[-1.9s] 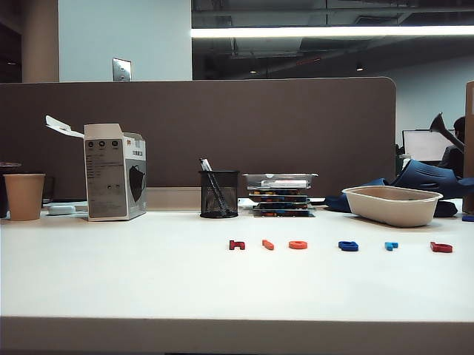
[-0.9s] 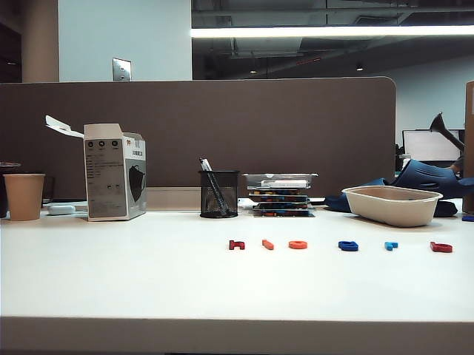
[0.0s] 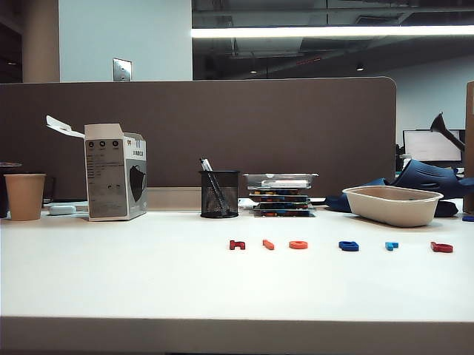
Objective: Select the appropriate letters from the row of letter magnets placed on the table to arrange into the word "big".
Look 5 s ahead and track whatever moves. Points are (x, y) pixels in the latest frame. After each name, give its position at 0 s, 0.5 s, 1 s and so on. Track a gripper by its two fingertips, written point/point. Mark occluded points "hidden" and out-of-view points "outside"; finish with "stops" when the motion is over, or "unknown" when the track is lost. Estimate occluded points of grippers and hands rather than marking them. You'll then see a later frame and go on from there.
robot's right gripper: outside outside outside outside outside (471, 95)/outside (419, 202)/(467, 211) (419, 237)/(465, 244) (417, 242)/(463, 249) (421, 244)/(466, 251) (424, 247)/(461, 252)

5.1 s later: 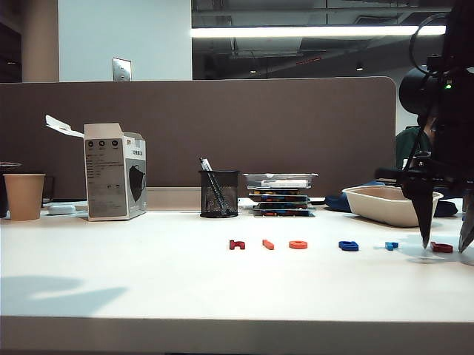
red letter b magnet: (441, 247) (442, 248) (443, 248) (437, 247) (430, 248) (421, 249) (396, 241) (322, 245) (281, 266) (271, 265) (264, 268)
robot's right gripper: (425, 251)/(460, 255) (429, 252)/(454, 256) (433, 253)/(451, 255) (429, 250)/(446, 253) (427, 247)/(444, 250) (415, 247)/(433, 250) (379, 239)/(397, 242) (310, 244)/(328, 248) (270, 261)/(289, 266) (263, 260)/(294, 268) (250, 255)/(295, 268)

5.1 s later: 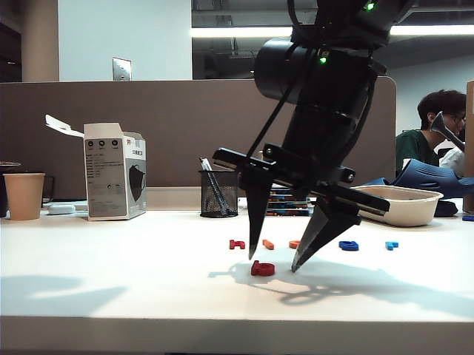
orange letter i magnet: (268, 245) (268, 245) (268, 245) (268, 245) (268, 245) (268, 245) (268, 245) (270, 239) (278, 225) (299, 230) (319, 239)
robot's right gripper: (251, 255)/(294, 268) (240, 223)/(280, 237) (255, 187)/(290, 196) (248, 218)/(280, 223) (249, 221)/(276, 225) (252, 239)/(279, 241) (261, 244)/(273, 245) (265, 244)/(269, 244) (269, 219)/(273, 220) (292, 217)/(296, 218) (315, 238)/(320, 238)

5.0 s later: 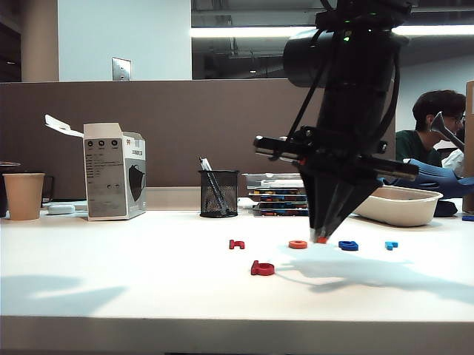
orange letter i magnet: (320, 239) (315, 264) (313, 268) stops
robot's right gripper: (314, 238)/(318, 239) (309, 261)/(314, 262) (307, 267)/(320, 269) (303, 266)/(325, 270) (306, 247)/(329, 251) (317, 210)/(337, 213) (329, 206)/(357, 209) (342, 227)/(369, 229) (334, 241)/(365, 244) (337, 244)/(366, 246) (344, 245)/(362, 247)

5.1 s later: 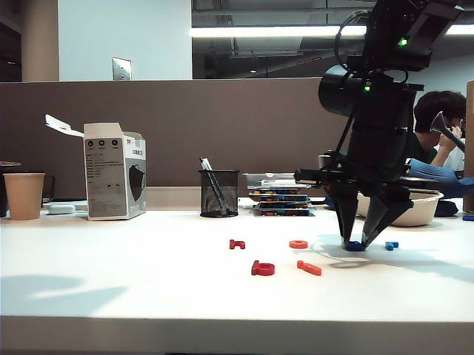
dark blue letter g magnet: (354, 246) (354, 246) (355, 246) (357, 247) (358, 252) (359, 257) (363, 258) (362, 263) (362, 270) stops
robot's right gripper: (344, 245)/(362, 247) (345, 245)/(361, 247) (345, 245)/(361, 247) (346, 231)/(362, 232) (356, 247)/(374, 249) (344, 254)/(363, 255) (366, 259)/(387, 258) (352, 257)/(375, 257) (341, 253)/(375, 253) (350, 155)/(353, 156) (468, 3)/(470, 3)

